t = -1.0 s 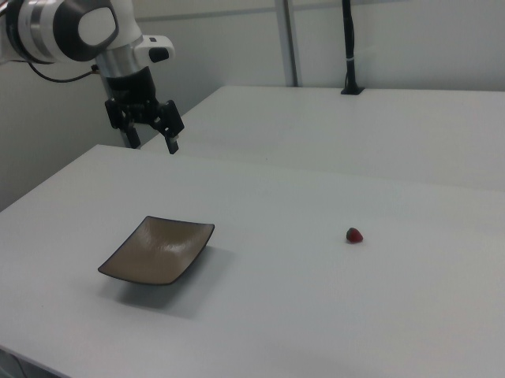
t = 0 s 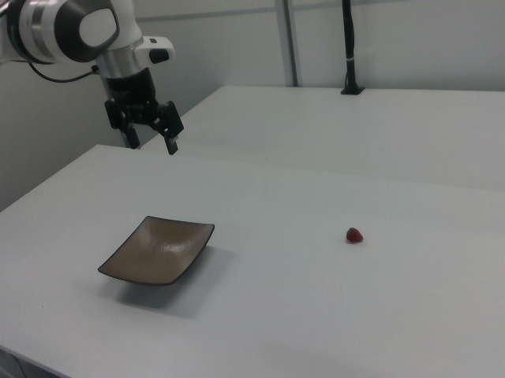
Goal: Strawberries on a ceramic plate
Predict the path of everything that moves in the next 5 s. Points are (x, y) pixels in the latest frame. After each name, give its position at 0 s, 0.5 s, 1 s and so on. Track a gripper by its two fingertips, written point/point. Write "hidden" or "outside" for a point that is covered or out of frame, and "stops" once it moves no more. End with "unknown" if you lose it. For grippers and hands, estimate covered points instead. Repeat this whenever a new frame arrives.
gripper: (173, 153)/(139, 148) (180, 153)/(146, 148) (202, 147)/(168, 141) (235, 152)/(202, 145) (268, 168)/(237, 160) (304, 171)/(272, 163) (328, 187)/(297, 177) (344, 208)/(314, 199) (358, 220)/(327, 214) (367, 236)/(339, 230) (361, 236)/(350, 233)

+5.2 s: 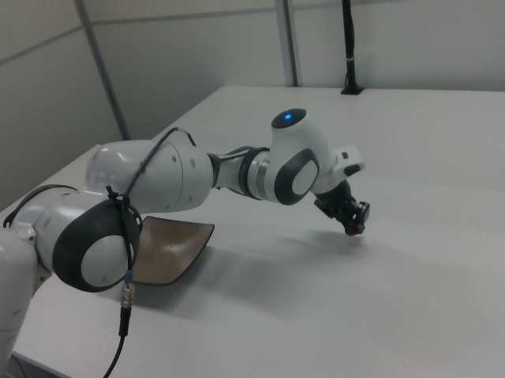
small red strawberry: (353, 229) (297, 198) (241, 166) (211, 188) (182, 211) (157, 233) (162, 245) (166, 257) stops
gripper: (362, 231)/(351, 228) (336, 196)/(325, 194) (251, 170)/(240, 168) (187, 183)/(174, 181) (162, 223)/(150, 221) (165, 237)/(154, 235) (172, 249)/(162, 246) (179, 246)/(155, 241) (176, 205)/(146, 199) (180, 169)/(149, 161) (202, 175)/(167, 168)

